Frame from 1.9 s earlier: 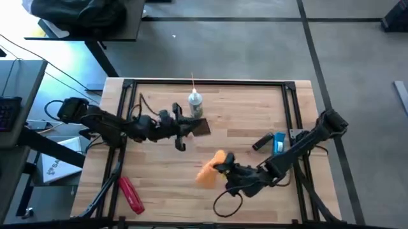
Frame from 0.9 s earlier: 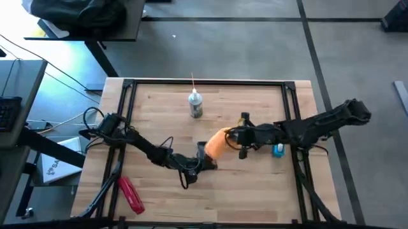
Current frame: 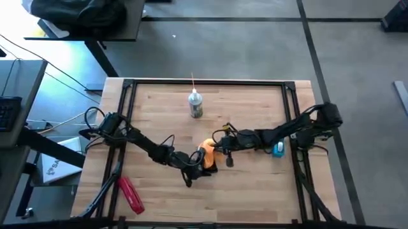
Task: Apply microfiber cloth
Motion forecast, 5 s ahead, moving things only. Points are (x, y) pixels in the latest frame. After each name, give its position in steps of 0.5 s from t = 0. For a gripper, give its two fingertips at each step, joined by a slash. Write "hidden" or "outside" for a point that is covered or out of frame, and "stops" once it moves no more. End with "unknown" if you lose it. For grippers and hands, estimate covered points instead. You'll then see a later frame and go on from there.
black smartphone: (208, 160) (207, 162) (205, 163) (203, 164) (205, 164) (202, 167) (202, 167) (203, 166) (205, 164) (207, 162) (210, 160)
orange microfiber cloth: (209, 153) (209, 154) (207, 158) (200, 156) (203, 141) (203, 142) (202, 153) (203, 157) (208, 152) (213, 147) (214, 149)
left gripper: (212, 168)/(210, 172) (210, 174)/(208, 177) (206, 177)/(206, 181) (203, 177)/(203, 181) (202, 175)/(201, 180) (198, 174)/(196, 178) (200, 175)/(198, 179) (201, 175)/(200, 180) (200, 172)/(200, 179) (200, 170)/(200, 177) (204, 165)/(205, 171)
right gripper: (210, 147)/(210, 144) (209, 149)/(209, 146) (205, 156)/(205, 153) (195, 158)/(195, 155) (200, 143)/(201, 141) (202, 142)/(203, 139) (200, 154)/(202, 152) (201, 160)/(203, 158) (206, 157)/(208, 154) (213, 151)/(215, 149) (212, 155)/(214, 152)

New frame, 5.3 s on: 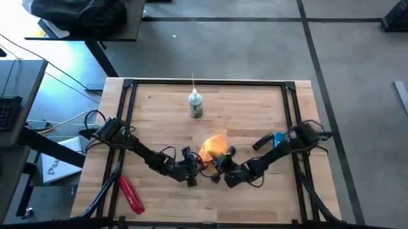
black smartphone: (211, 158) (213, 156) (211, 156) (211, 156) (214, 155) (214, 155) (214, 155) (211, 157) (208, 161) (212, 170) (212, 172)
orange microfiber cloth: (214, 149) (222, 144) (211, 149) (213, 142) (238, 134) (238, 136) (239, 139) (231, 147) (221, 153) (227, 138) (230, 168)
left gripper: (207, 162)/(208, 167) (207, 162)/(208, 167) (207, 162)/(208, 167) (207, 162)/(208, 166) (207, 162)/(208, 166) (207, 162)/(208, 166) (207, 162)/(208, 166) (199, 158)/(201, 164) (191, 157)/(193, 165) (200, 177)/(201, 179) (210, 164)/(210, 170)
right gripper: (211, 156)/(213, 154) (219, 152)/(221, 149) (207, 155)/(209, 153) (209, 149)/(211, 146) (233, 142)/(236, 140) (234, 144)/(237, 142) (236, 146)/(238, 144) (230, 154)/(233, 152) (222, 161)/(225, 159) (222, 146)/(225, 144) (228, 166)/(230, 164)

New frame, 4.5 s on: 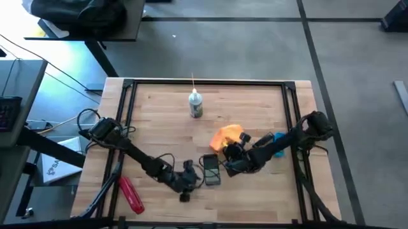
black smartphone: (212, 170) (212, 172) (208, 173) (196, 165) (186, 152) (188, 152) (187, 157) (188, 161) (190, 160) stops
orange microfiber cloth: (227, 138) (230, 168) (225, 187) (216, 175) (218, 155) (209, 155) (200, 155) (193, 153) (194, 150) (195, 148) (200, 143)
left gripper: (200, 177)/(201, 179) (210, 164)/(210, 170) (212, 160)/(212, 166) (200, 163)/(200, 166) (188, 157)/(190, 159) (189, 153)/(191, 156) (187, 157)/(189, 161) (184, 165)/(186, 168) (186, 169)/(187, 172) (191, 164)/(193, 167) (191, 164)/(193, 167)
right gripper: (222, 146)/(225, 144) (228, 166)/(230, 164) (224, 180)/(225, 177) (214, 172)/(215, 169) (218, 155)/(219, 152) (209, 156)/(210, 154) (199, 158)/(200, 156) (191, 159)/(192, 156) (193, 156)/(194, 153) (194, 154)/(195, 152) (198, 149)/(200, 146)

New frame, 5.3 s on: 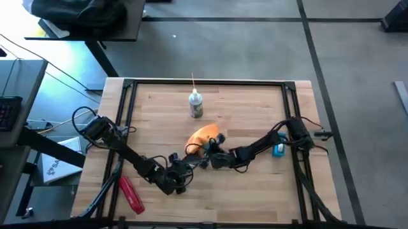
orange microfiber cloth: (202, 140) (190, 149) (205, 130) (191, 153) (212, 135) (198, 155) (203, 142) (198, 142) (192, 140) (191, 145) (190, 149)
right gripper: (201, 146)/(203, 143) (189, 156)/(190, 154) (203, 137)/(205, 134) (191, 159)/(192, 156) (208, 145)/(210, 142) (198, 164)/(200, 162) (203, 152)/(205, 149) (198, 152)/(200, 150) (192, 148)/(194, 146) (191, 153)/(193, 150) (190, 157)/(191, 155)

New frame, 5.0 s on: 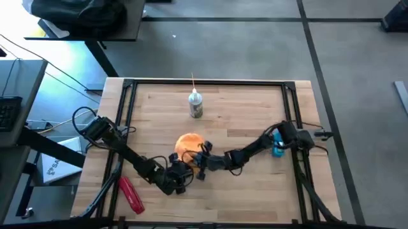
black smartphone: (187, 158) (187, 158) (187, 158) (192, 157) (198, 157) (199, 158) (200, 159) (200, 158) (215, 145) (201, 155) (196, 158)
orange microfiber cloth: (190, 149) (190, 138) (181, 148) (188, 135) (208, 130) (209, 132) (208, 135) (201, 142) (214, 134) (199, 145) (196, 144)
left gripper: (189, 165)/(191, 168) (189, 166)/(191, 169) (189, 166)/(191, 169) (189, 165)/(191, 169) (189, 166)/(191, 169) (189, 166)/(191, 169) (189, 166)/(191, 169) (189, 165)/(191, 168) (188, 167)/(190, 170) (201, 161)/(203, 166) (198, 160)/(200, 165)
right gripper: (190, 157)/(191, 155) (191, 145)/(192, 143) (182, 154)/(183, 152) (189, 141)/(190, 139) (209, 135)/(210, 133) (210, 138)/(212, 135) (210, 141)/(212, 139) (204, 147)/(204, 145) (215, 141)/(217, 138) (201, 151)/(201, 148) (198, 150)/(198, 148)

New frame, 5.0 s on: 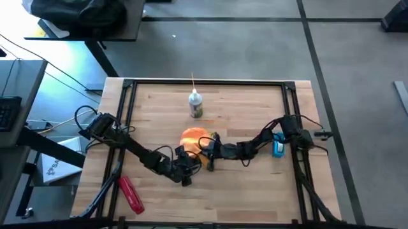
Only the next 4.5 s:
orange microfiber cloth: (196, 144) (204, 143) (226, 126) (251, 104) (263, 101) (265, 101) stops
left gripper: (198, 160)/(200, 165) (197, 160)/(199, 165) (192, 155)/(193, 161) (186, 148)/(187, 157) (179, 135)/(179, 138) (175, 130)/(175, 132) (171, 127)/(171, 129) (167, 127)/(167, 129) (164, 130)/(164, 132) (161, 133)/(161, 135)
right gripper: (198, 150)/(198, 148) (206, 149)/(207, 146) (228, 130)/(229, 128) (253, 107)/(254, 105) (263, 106)/(265, 103) (266, 106)/(269, 101) (267, 107)/(272, 99) (265, 112)/(270, 102) (257, 123)/(260, 114) (255, 136)/(256, 126)

